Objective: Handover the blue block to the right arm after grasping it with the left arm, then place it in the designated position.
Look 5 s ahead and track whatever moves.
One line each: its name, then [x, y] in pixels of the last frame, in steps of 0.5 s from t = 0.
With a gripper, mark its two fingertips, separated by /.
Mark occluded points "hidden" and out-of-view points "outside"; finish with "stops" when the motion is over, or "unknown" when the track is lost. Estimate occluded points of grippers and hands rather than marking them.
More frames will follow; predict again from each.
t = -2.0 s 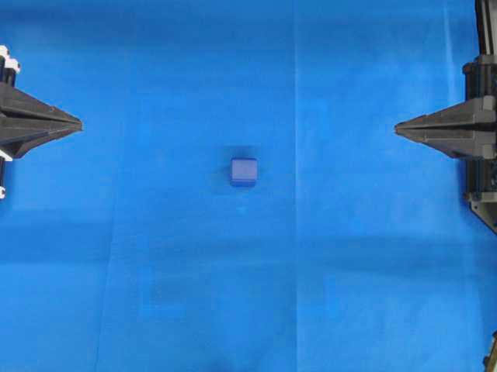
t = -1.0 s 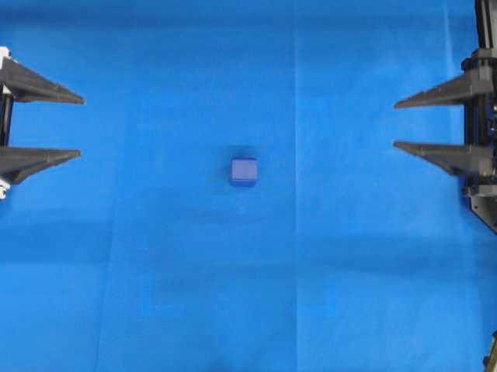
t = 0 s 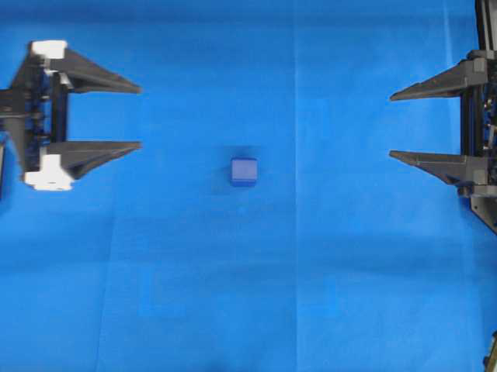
left gripper: [141, 90]/[142, 145] [239, 86]/[242, 139] [255, 89]/[258, 139] [258, 101]/[261, 149] [257, 110]/[259, 160] [256, 113]/[258, 164] [256, 114]/[258, 165] [254, 123]/[256, 172] [251, 137]/[253, 183] [248, 151]/[249, 193] [247, 157]/[247, 188]
right gripper: [390, 98]/[389, 153] [390, 97]/[389, 153] [390, 97]/[389, 152] [389, 96]/[388, 152] [387, 98]/[387, 153] [385, 98]/[385, 153] [385, 98]/[384, 153] [384, 99]/[383, 154] [381, 100]/[381, 155] [379, 102]/[379, 156] [377, 103]/[377, 156]

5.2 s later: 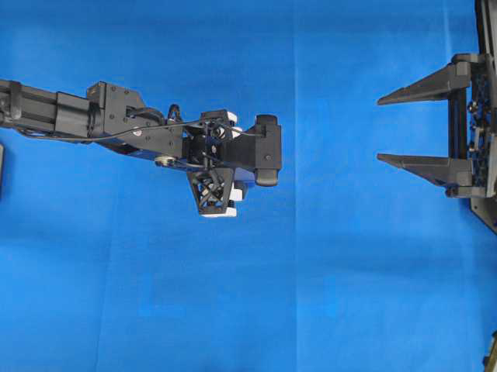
blue block: [243, 172] [244, 171] [246, 163] [246, 150] [247, 146] [247, 142] [245, 141] [244, 139] [251, 127] [246, 123] [245, 122]
left gripper: [246, 159]/[246, 186] [247, 158]/[247, 185] [248, 148]/[249, 178] [249, 133]/[249, 166] [249, 129]/[250, 163] [250, 125]/[251, 161] [249, 122]/[250, 159] [248, 120]/[250, 158] [257, 106]/[263, 151] [255, 103]/[260, 147] [255, 103]/[260, 147]

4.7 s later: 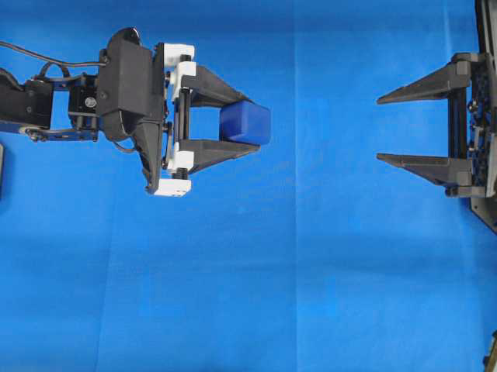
right gripper: [377, 102]/[377, 156] [380, 106]/[374, 152] [381, 116]/[372, 146] [375, 124]/[366, 143] [375, 124]/[366, 143] [375, 123]/[366, 142] [374, 124]/[366, 143] [348, 122]/[342, 140] [275, 116]/[274, 135] [231, 114]/[234, 132] [213, 112]/[219, 131]

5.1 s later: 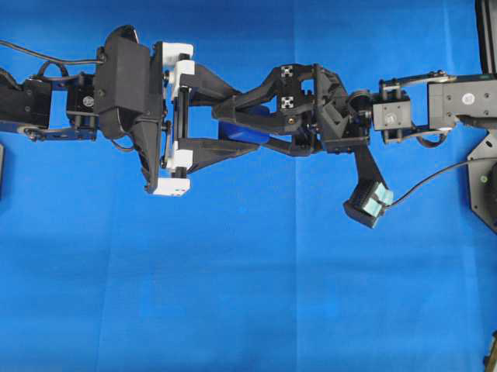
blue block: [244, 122] [244, 121] [247, 120] [251, 117] [275, 112] [319, 103] [329, 101] [345, 97] [351, 95] stops
left gripper: [254, 102]/[259, 146] [254, 102]/[259, 145] [252, 97]/[258, 145] [248, 90]/[255, 146] [245, 86]/[248, 143] [238, 83]/[241, 139] stops
right gripper: [212, 112]/[218, 130] [211, 110]/[219, 129] [214, 107]/[222, 126] [219, 102]/[228, 123] [245, 94]/[253, 117] [290, 83]/[297, 108] [301, 76]/[307, 111] [320, 71]/[321, 122] [327, 73]/[325, 124] stops

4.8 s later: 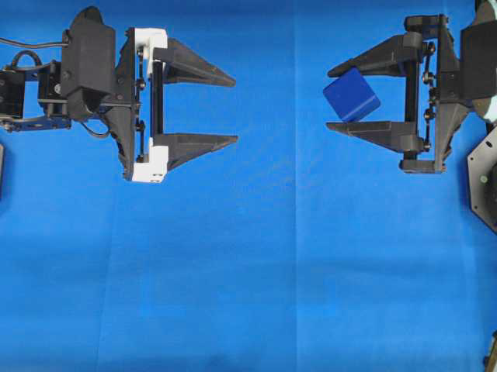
blue block: [351, 95] [351, 95] [356, 102] [361, 109] [360, 113] [330, 126] [282, 149] [245, 165] [233, 167] [231, 167] [246, 172]
right gripper: [327, 74]/[325, 125] [327, 74]/[325, 125] [333, 82]/[331, 131] [340, 90]/[338, 137] [341, 94]/[338, 140] [313, 108]/[311, 152] [268, 132]/[268, 172] [234, 150]/[233, 187] [223, 151]/[221, 188] [222, 150]/[218, 188] [221, 153]/[218, 193]

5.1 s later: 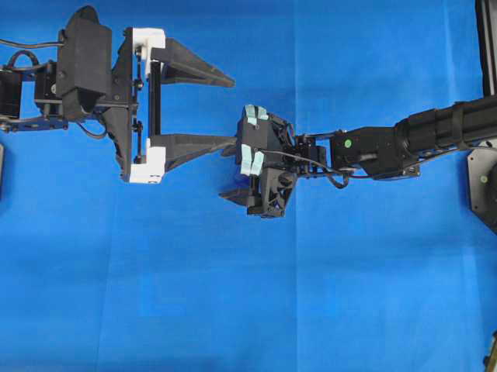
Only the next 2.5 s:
right gripper: [221, 153]/[218, 195] [225, 145]/[223, 191] [253, 122]/[250, 173] [285, 105]/[283, 160] [299, 97]/[298, 154] [315, 90]/[314, 148]

